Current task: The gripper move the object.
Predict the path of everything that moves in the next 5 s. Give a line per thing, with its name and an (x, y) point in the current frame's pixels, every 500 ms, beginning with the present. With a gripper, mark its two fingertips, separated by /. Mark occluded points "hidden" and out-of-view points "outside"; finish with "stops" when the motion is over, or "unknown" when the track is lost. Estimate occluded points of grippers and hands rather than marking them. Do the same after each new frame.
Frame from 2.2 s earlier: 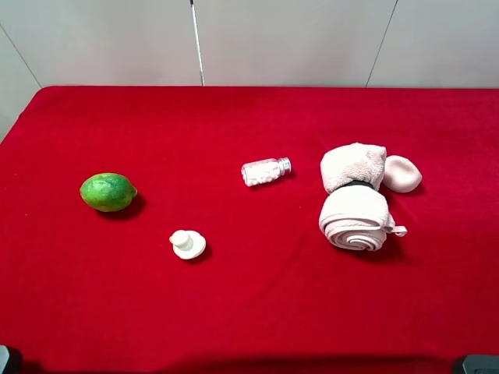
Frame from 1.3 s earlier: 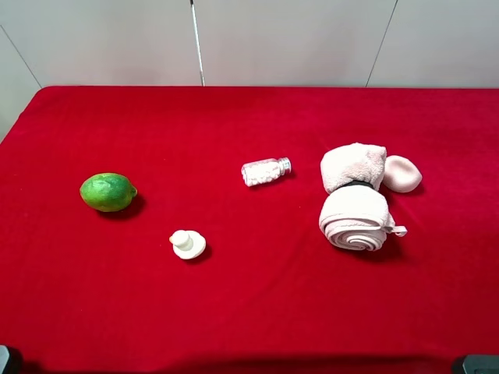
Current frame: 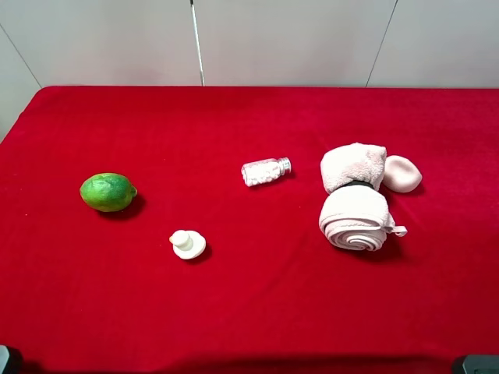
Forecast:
black robot gripper: outside outside outside outside outside outside (440, 110)/(460, 107) (407, 128)/(454, 120) (378, 148)/(441, 137) (364, 165)/(422, 154) (346, 175)/(401, 164)

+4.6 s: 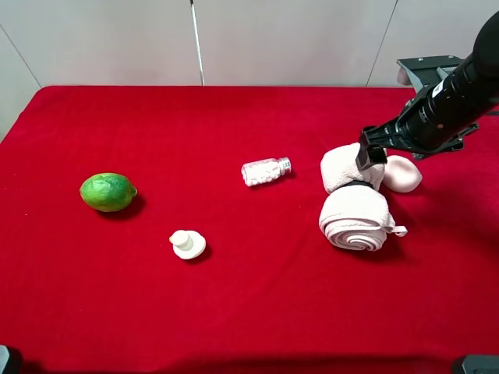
rolled pink towel with black band: (355, 196) (349, 196) (344, 196) (340, 195) (340, 195) (343, 194) (345, 194) (356, 180) (368, 162) (379, 111) (374, 80)
black robot gripper: (360, 168)/(417, 157) (341, 178)/(395, 166) (333, 183)/(385, 172) (325, 188)/(375, 178) (325, 189)/(373, 180) (331, 189)/(363, 181) (332, 187)/(363, 180) (341, 171)/(373, 165) (349, 152)/(383, 146) (356, 101)/(392, 96) (352, 72)/(388, 68)

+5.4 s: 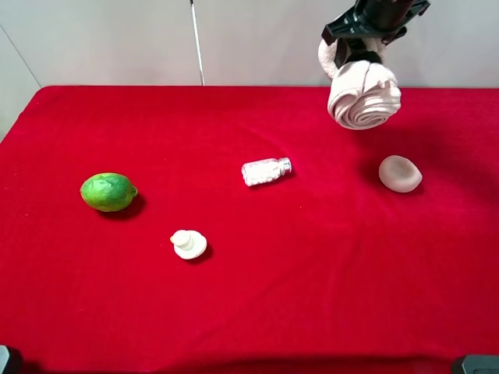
rolled pink towel with black band: (359, 74) (347, 91) (342, 104) (338, 116) (335, 120) stops
black robot gripper: (338, 68)/(371, 63) (326, 89)/(356, 82) (322, 104)/(350, 94) (318, 116)/(345, 106) (315, 120)/(342, 110) (313, 122)/(342, 109) (307, 124)/(348, 107) (304, 126)/(351, 105) (306, 118)/(348, 96) (316, 102)/(357, 82) (334, 92)/(381, 75)

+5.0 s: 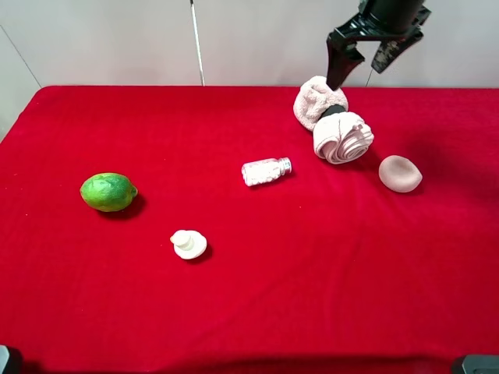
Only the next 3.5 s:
black robot gripper: (331, 89)/(377, 72) (365, 133)/(419, 113) (418, 196)/(473, 176) (451, 240)/(497, 224) (476, 247)/(497, 234) outside outside outside

